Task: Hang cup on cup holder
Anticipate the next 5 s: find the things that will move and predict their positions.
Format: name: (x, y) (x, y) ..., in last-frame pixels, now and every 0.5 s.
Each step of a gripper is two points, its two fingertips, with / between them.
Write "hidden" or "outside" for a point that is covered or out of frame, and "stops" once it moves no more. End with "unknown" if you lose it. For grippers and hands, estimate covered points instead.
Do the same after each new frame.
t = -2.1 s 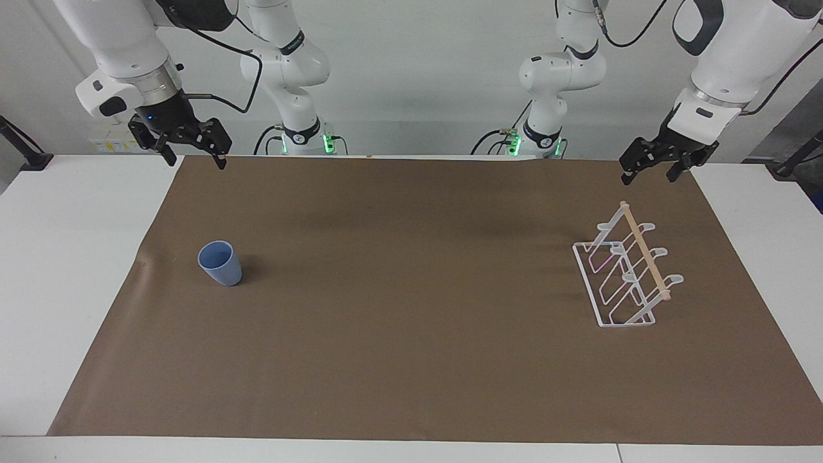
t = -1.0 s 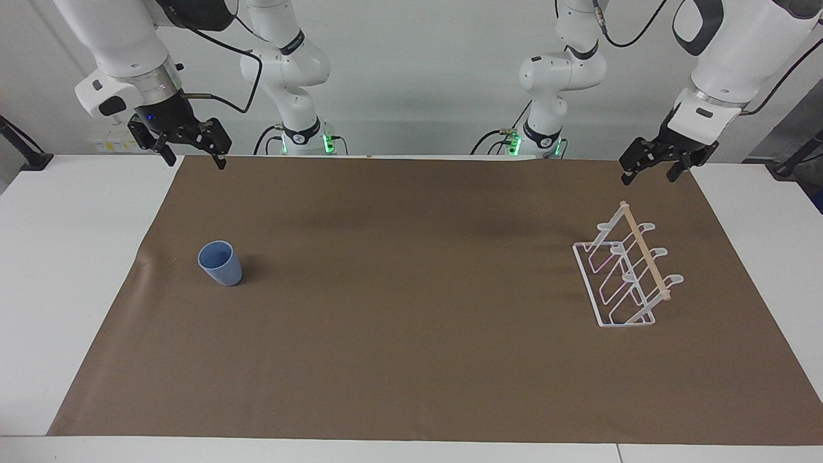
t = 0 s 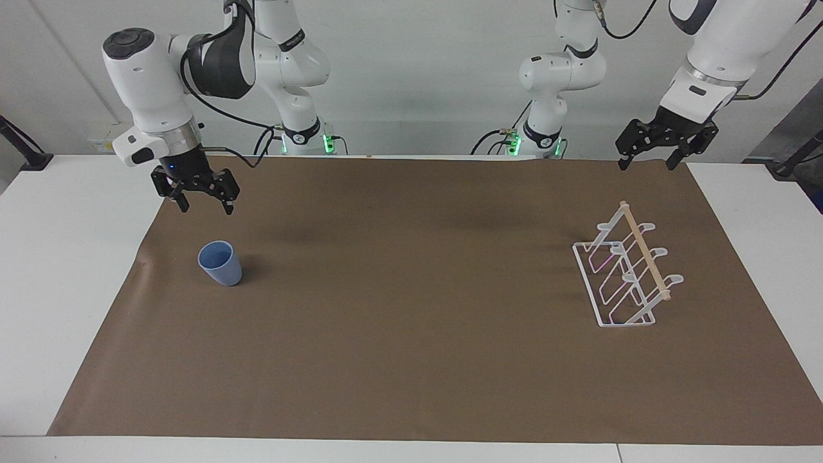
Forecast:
blue plastic cup: (220, 264) (220, 264) (220, 264) (220, 264) (220, 264) (225, 262) (234, 264) (280, 267) (357, 259) (426, 231) (473, 192)
robot's left gripper: (624, 167)/(669, 166) (627, 161)/(673, 162) (624, 160)/(670, 162) (622, 161)/(668, 162) (622, 161)/(668, 162) (621, 161)/(667, 163) (622, 161)/(668, 163) (622, 161)/(668, 163) (621, 160)/(667, 161) (609, 153)/(650, 148) (589, 159)/(612, 143)
robot's right gripper: (188, 209)/(229, 211) (200, 233)/(240, 233) (208, 252)/(247, 252) (221, 255)/(258, 254) (229, 257)/(253, 256) (240, 258)/(242, 258) (241, 258)/(243, 258) (287, 259)/(289, 258) (363, 247)/(364, 245) (428, 215)/(429, 214) (470, 173)/(470, 171)

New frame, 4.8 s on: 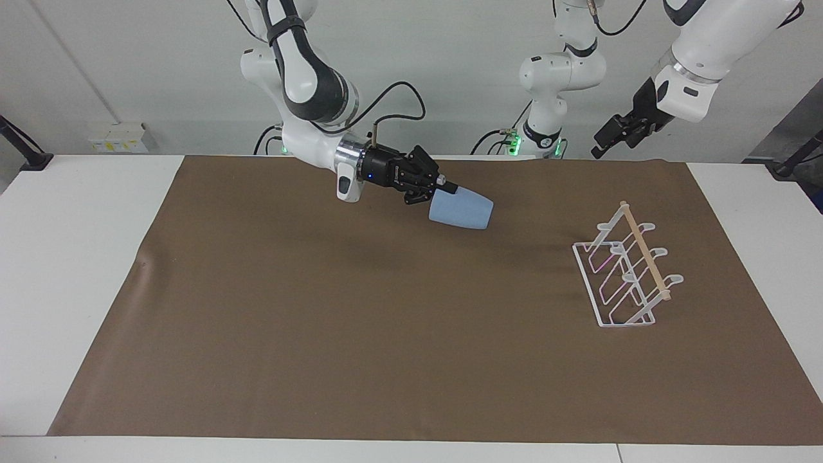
blue plastic cup: (460, 207) (496, 166) (496, 167) (495, 168) (492, 174) (491, 176) (491, 176) (491, 176) (494, 177) (519, 189) (548, 202)
robot's left gripper: (595, 155)/(625, 143) (579, 170)/(586, 152) (578, 173)/(573, 159) (521, 165)/(530, 158) (499, 175)/(512, 171) (495, 183)/(511, 181) (488, 189)/(502, 187) (489, 189)/(502, 187) (491, 190)/(504, 188) (515, 203)/(530, 199) (570, 223)/(591, 217)
robot's right gripper: (460, 187)/(461, 185) (485, 151)/(485, 148) (487, 151)/(486, 148) (485, 153)/(485, 151) (482, 160)/(482, 157) (482, 160)/(482, 158) (482, 160)/(482, 158) (481, 165)/(481, 157) (472, 182)/(474, 150) (461, 191)/(472, 155) (439, 203)/(467, 168)

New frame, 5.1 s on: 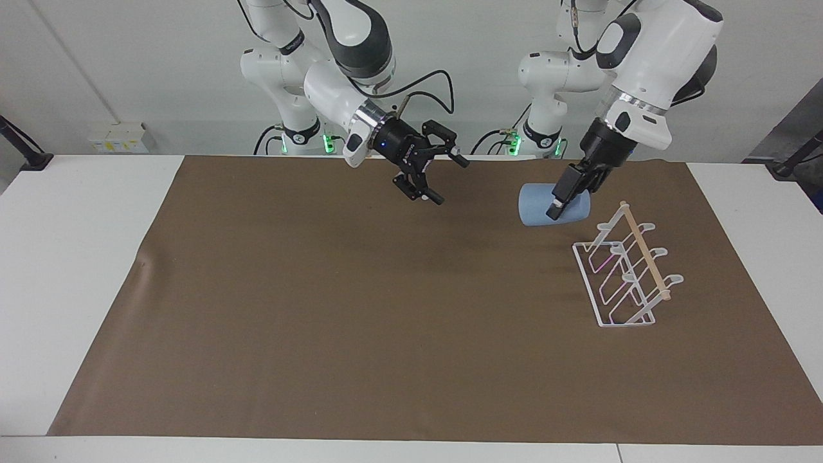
blue plastic cup: (554, 205) (611, 224) (636, 249) (645, 266) (645, 274) (647, 277) (637, 283) (620, 287) stops
robot's left gripper: (577, 223)/(601, 220) (600, 231)/(632, 234) (633, 260)/(670, 263) (633, 273)/(669, 276) (633, 281)/(670, 284) (636, 285)/(673, 288) (630, 286)/(666, 289) (625, 283)/(671, 286) (622, 248)/(668, 254) (616, 201)/(660, 204) (607, 171)/(651, 174)
robot's right gripper: (437, 205)/(465, 171) (398, 227)/(433, 196) (341, 244)/(373, 216) (295, 224)/(320, 195) (268, 202)/(302, 178) (247, 190)/(289, 185) (232, 196)/(272, 198) (216, 194)/(258, 196) (195, 174)/(239, 177) (186, 172)/(230, 175) (187, 172)/(231, 174)

